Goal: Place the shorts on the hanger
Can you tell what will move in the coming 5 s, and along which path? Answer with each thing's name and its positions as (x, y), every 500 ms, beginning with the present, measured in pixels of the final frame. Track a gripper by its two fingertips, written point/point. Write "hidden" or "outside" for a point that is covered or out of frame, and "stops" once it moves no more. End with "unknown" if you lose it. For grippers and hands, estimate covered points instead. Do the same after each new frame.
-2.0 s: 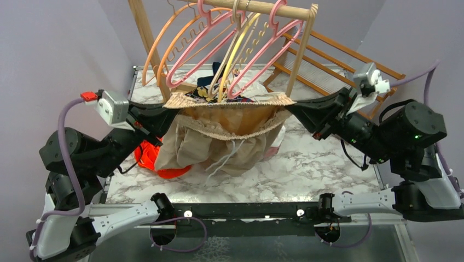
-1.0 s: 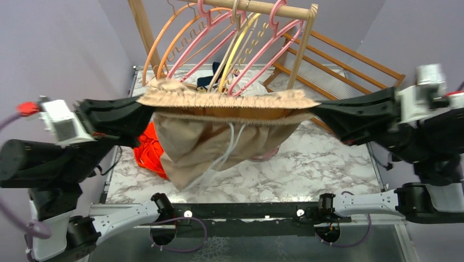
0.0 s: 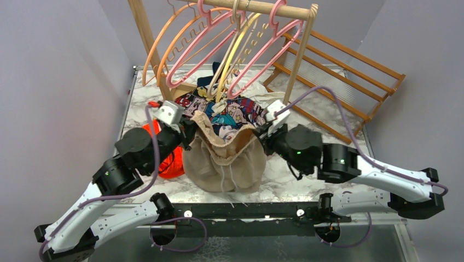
robot's left gripper: (198, 118)/(198, 118) (187, 115)/(187, 115) (194, 120)/(194, 120) (200, 135)/(200, 135) (205, 148)/(206, 148) (208, 142)/(208, 142) (206, 149)/(212, 149) (199, 146)/(217, 147) (196, 145)/(215, 146) stops
robot's right gripper: (255, 128)/(255, 128) (263, 120)/(263, 120) (252, 126)/(252, 126) (249, 136)/(249, 136) (258, 141)/(258, 141) (256, 143)/(256, 143) (251, 151)/(261, 147) (247, 124)/(261, 116) (237, 86)/(254, 84) (234, 67)/(250, 70) (238, 63)/(248, 67)

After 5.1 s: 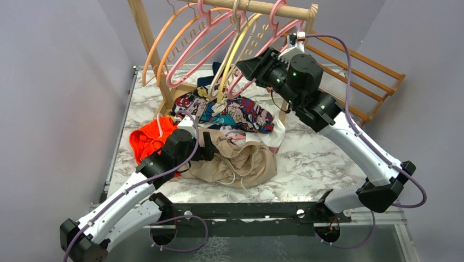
pink plastic hanger: (267, 50) (261, 41) (262, 41) (264, 45) (267, 62) (269, 79) (264, 102) (265, 116) (269, 129) (277, 123) (276, 129)
robot's left gripper: (195, 145)/(215, 147) (195, 145)/(215, 147) (195, 145)/(215, 147) (195, 145)/(214, 147) (194, 144)/(213, 146) (191, 142)/(212, 143) (182, 137)/(203, 139) (167, 127)/(189, 136) (173, 121)/(195, 137) (184, 121)/(204, 136) (183, 117)/(203, 134)
robot's right gripper: (238, 63)/(246, 66) (237, 66)/(239, 67) (240, 62)/(242, 63) (247, 75)/(249, 75) (260, 97)/(262, 97) (266, 116)/(267, 115) (266, 143)/(267, 142) (271, 167)/(271, 165) (281, 176)/(282, 174) (285, 162)/(286, 160) (290, 176)/(290, 173)

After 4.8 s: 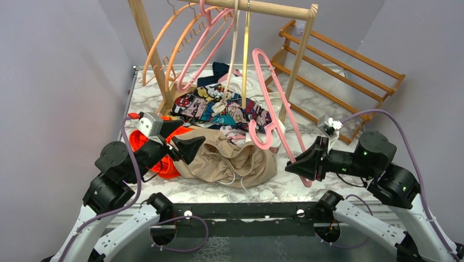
pink plastic hanger: (279, 120) (270, 143) (259, 153) (253, 161) (250, 169) (246, 169) (241, 169) (236, 167) (236, 167) (238, 164) (236, 168)
robot's left gripper: (185, 121)/(205, 136) (182, 114)/(202, 134) (186, 116)/(203, 143) (190, 123)/(203, 159) (212, 134)/(218, 165) (217, 141)/(221, 169) (222, 146)/(225, 170) (223, 147)/(226, 163) (224, 152)/(225, 160) (224, 152)/(225, 159) (226, 166)/(226, 166)
robot's right gripper: (285, 166)/(286, 163) (292, 190)/(291, 186) (288, 199)/(286, 196) (282, 201)/(281, 198) (279, 203)/(277, 201) (274, 202)/(273, 200) (268, 198)/(267, 196) (262, 192)/(261, 191) (261, 191)/(261, 190) (260, 185)/(259, 184) (258, 177)/(257, 165)

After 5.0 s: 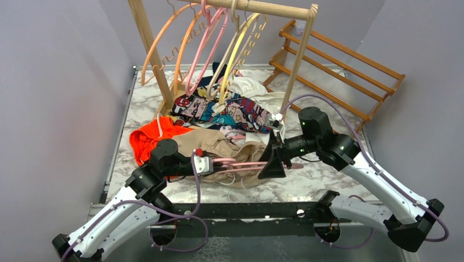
pink plastic hanger: (236, 168) (239, 167) (244, 160) (247, 157) (248, 156) (268, 161) (281, 161) stops
robot's left gripper: (226, 166)/(226, 166) (228, 168)/(228, 168) (235, 158)/(235, 159) (236, 158)/(236, 158) (235, 155)/(236, 161) (212, 133)/(223, 159) (186, 135)/(206, 137) (188, 153)/(208, 148) (190, 157)/(206, 154) (196, 151)/(211, 150) (213, 147)/(221, 148)
robot's right gripper: (258, 176)/(257, 165) (253, 165)/(254, 149) (244, 166)/(243, 148) (238, 159)/(239, 149) (237, 154)/(237, 154) (263, 155)/(263, 155) (278, 146)/(278, 146) stops

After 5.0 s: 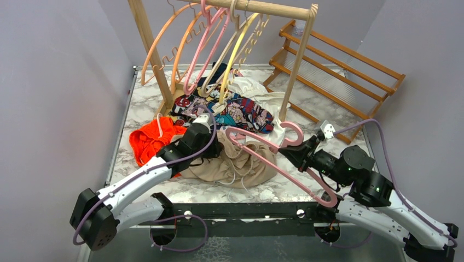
pink plastic hanger: (283, 159) (293, 148) (293, 150) (290, 154) (288, 157) (280, 160) (274, 159) (265, 158) (251, 157) (237, 157) (232, 157)
robot's left gripper: (213, 147)/(221, 148) (227, 124)/(227, 124) (205, 151)/(214, 152) (204, 143)/(216, 146) (211, 139)/(215, 140) (209, 137)/(209, 137) (204, 139)/(204, 139) (206, 138)/(206, 138) (211, 135)/(211, 135) (214, 136)/(214, 136) (219, 136)/(219, 136)
robot's right gripper: (280, 147)/(280, 146) (292, 136)/(292, 135) (291, 138)/(292, 138) (287, 142)/(288, 141) (286, 147)/(286, 146) (277, 150)/(278, 150) (267, 151)/(268, 150) (260, 150)/(260, 150) (249, 152)/(249, 151) (232, 151)/(232, 151) (224, 151)/(224, 151)

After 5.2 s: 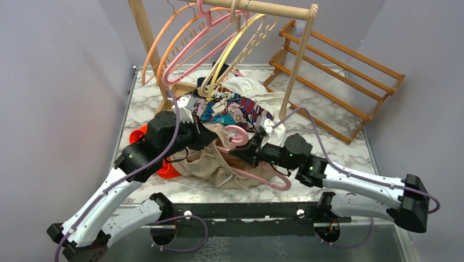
beige drawstring shorts: (221, 157) (221, 158) (220, 159) (219, 159) (217, 161) (215, 164) (212, 166) (215, 160) (226, 159) (233, 158) (232, 155)
pink plastic hanger: (232, 157) (237, 162) (231, 159) (225, 158) (223, 161) (224, 162) (225, 162) (241, 156) (254, 155) (264, 152) (265, 148)
robot's left gripper: (216, 134)/(216, 134) (216, 133)/(216, 133) (215, 134)/(215, 134) (217, 136)/(217, 136) (218, 137)/(218, 137) (216, 138)/(231, 139) (210, 125)/(228, 128) (161, 120)/(179, 126) (174, 126)/(183, 132) (182, 114)/(198, 133) (161, 96)/(179, 127)
robot's right gripper: (229, 150)/(229, 150) (235, 156)/(235, 155) (227, 153)/(227, 153) (219, 152)/(219, 151) (215, 158)/(216, 157) (219, 156)/(219, 156) (224, 154)/(224, 154) (247, 150)/(247, 150) (272, 147)/(272, 147) (280, 143)/(280, 142) (277, 146)/(277, 146)

